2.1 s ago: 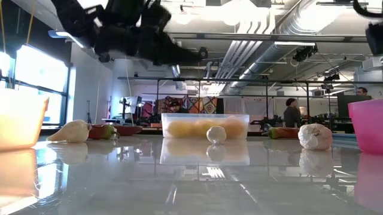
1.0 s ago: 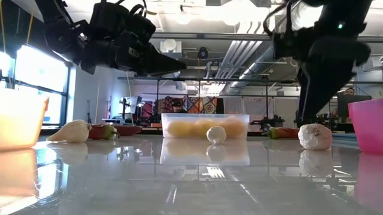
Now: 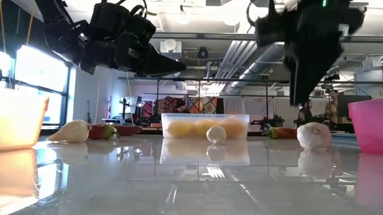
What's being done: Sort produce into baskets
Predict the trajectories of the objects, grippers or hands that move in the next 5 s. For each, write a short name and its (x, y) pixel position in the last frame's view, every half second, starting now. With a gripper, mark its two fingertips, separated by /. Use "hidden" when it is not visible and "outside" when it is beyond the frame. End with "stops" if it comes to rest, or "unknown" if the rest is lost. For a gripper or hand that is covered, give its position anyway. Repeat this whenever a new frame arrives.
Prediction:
large white garlic bulb: (314, 136) (317, 136) (320, 137) (322, 137) (317, 135) (335, 110) (375, 78) hidden hidden hidden hidden
robot's left gripper: (186, 68)/(186, 68) (185, 70)/(185, 70) (185, 71)/(185, 71) (185, 72)/(185, 72) (185, 72)/(185, 72) (185, 72)/(185, 72) (185, 73)/(184, 73) (185, 73)/(185, 73) (185, 73)/(185, 73) (185, 73)/(185, 73) (182, 85)/(182, 85)
robot's right gripper: (300, 106)/(295, 108) (360, 61)/(350, 66) (318, 95)/(305, 96) (318, 132)/(308, 128) (323, 140)/(313, 136) (304, 108)/(299, 110) outside outside outside outside (268, 69)/(268, 69)

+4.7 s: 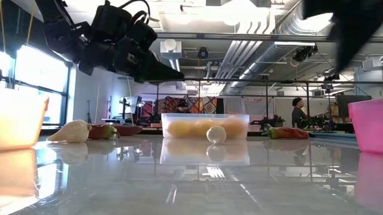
small white garlic bulb: (216, 135) (216, 135) (216, 135) (218, 135) (243, 119) (306, 80) hidden hidden hidden hidden hidden
robot's left gripper: (184, 76)/(184, 76) (182, 85)/(182, 85) stops
robot's right gripper: (345, 73)/(345, 74) (246, 75)/(245, 75) (224, 112)/(224, 110) (217, 135)/(217, 131) (218, 129)/(217, 129) (285, 81)/(282, 85) outside outside outside outside outside

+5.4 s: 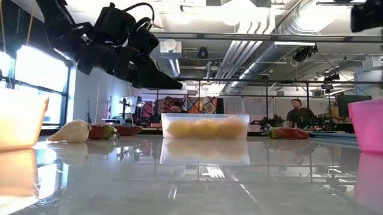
garlic bulb with long stem: (72, 132) (72, 132) (72, 132) (72, 132) (72, 131) (82, 132) (95, 132) (98, 133) (114, 128) (142, 119) (177, 85)
robot's left gripper: (182, 86)/(182, 86) (165, 85)/(165, 85) (120, 104)/(118, 104) (91, 112)/(80, 112) (83, 123)/(70, 124) (86, 124)/(76, 125) (97, 115)/(95, 115) (107, 113)/(98, 115) (105, 127)/(88, 132) (120, 128)/(112, 130) (189, 80)/(186, 78)
robot's right gripper: outside (309, 91)/(309, 91) (266, 92)/(266, 92) (265, 94)/(265, 94) (266, 94)/(266, 94) (267, 96)/(267, 96) (267, 96)/(267, 96) (267, 96)/(267, 96) (268, 103)/(268, 103) (265, 115)/(265, 115) (251, 100)/(251, 100)

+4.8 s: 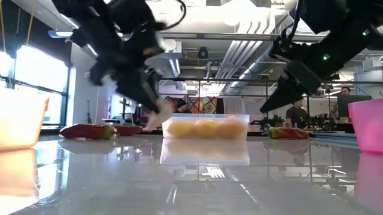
garlic bulb with long stem: (159, 114) (194, 54) (193, 43) (193, 41) (193, 37) (193, 31) (193, 29) (195, 33) (231, 40) (315, 55) hidden
robot's left gripper: (160, 113)/(155, 114) (195, 47)/(192, 44) (194, 41)/(192, 38) (195, 38)/(192, 35) (195, 37)/(192, 34) (195, 28)/(192, 25) (195, 26)/(192, 23) (195, 31)/(192, 27) (198, 40)/(194, 34) (196, 54)/(191, 48) (196, 54)/(191, 49)
robot's right gripper: (262, 112)/(262, 112) (236, 81)/(236, 82) (221, 57)/(221, 62) (217, 51)/(217, 56) (212, 43)/(212, 51) (208, 37)/(208, 48) (187, 47)/(188, 57) (187, 53)/(187, 53) (208, 59)/(209, 59) (299, 79)/(299, 79) outside

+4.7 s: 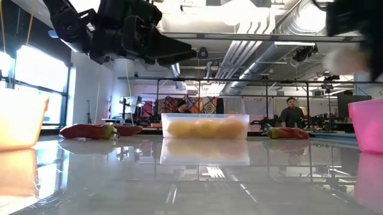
pink plastic basket: (368, 126) (368, 126) (368, 126) (368, 126) (362, 126) (329, 125) (336, 126) (343, 126) (354, 125) stops
robot's left gripper: (196, 54)/(191, 48) (195, 58)/(190, 52) (193, 68)/(188, 62) (178, 95)/(172, 90) (160, 90)/(160, 90) (135, 86)/(135, 86) (123, 87)/(123, 87) (121, 94)/(121, 94) (109, 95)/(109, 95) (93, 104)/(89, 104) (98, 120)/(87, 124)
robot's right gripper: (363, 81)/(363, 81) outside outside outside (344, 104)/(344, 104) (253, 101)/(253, 101) (249, 109)/(249, 109) (300, 120)/(300, 120) (297, 99)/(297, 99) (240, 85)/(240, 85) (234, 84)/(234, 84)

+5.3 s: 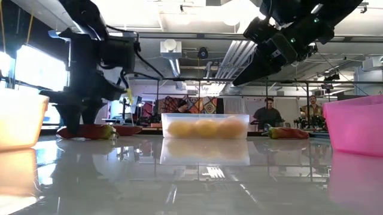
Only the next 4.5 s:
red chili pepper with green end: (87, 132) (67, 92) (47, 53) (26, 44) (4, 81) hidden hidden hidden hidden hidden
robot's left gripper: (88, 130)/(75, 135) (85, 127)/(80, 128) (80, 85)/(75, 84) outside outside outside outside (68, 88)/(65, 87) (111, 100)/(111, 100) (114, 118)/(114, 122)

